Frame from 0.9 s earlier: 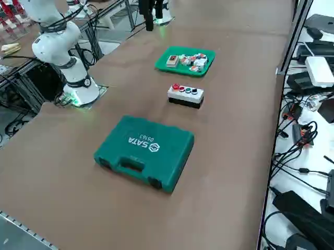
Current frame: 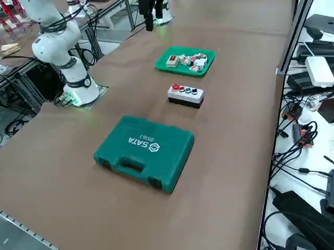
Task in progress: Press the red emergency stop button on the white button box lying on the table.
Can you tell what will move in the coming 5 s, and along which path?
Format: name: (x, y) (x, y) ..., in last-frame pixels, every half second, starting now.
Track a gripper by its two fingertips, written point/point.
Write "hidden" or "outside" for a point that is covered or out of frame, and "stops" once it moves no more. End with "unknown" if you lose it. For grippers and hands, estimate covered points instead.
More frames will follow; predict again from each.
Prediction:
gripper: (150, 31)/(160, 19) (150, 31)/(160, 19) (150, 32)/(160, 20) (151, 37)/(160, 26) (154, 37)/(156, 35) (155, 37)/(155, 37) (162, 48)/(162, 48) (172, 66)/(172, 66) (175, 76)/(175, 76) (174, 81)/(174, 80) (174, 83)/(174, 83)

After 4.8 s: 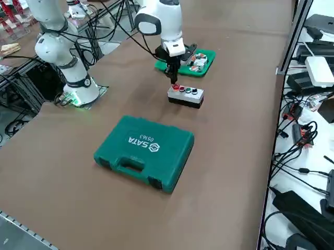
gripper: (174, 82)/(174, 82) (175, 83)/(175, 83) (177, 85)/(178, 85) (177, 85)/(178, 85) (177, 86)/(177, 86) (177, 86)/(177, 86) (177, 83)/(177, 83) (182, 67)/(182, 66) (180, 51)/(187, 44) (165, 35)/(179, 26) (154, 36)/(169, 27)

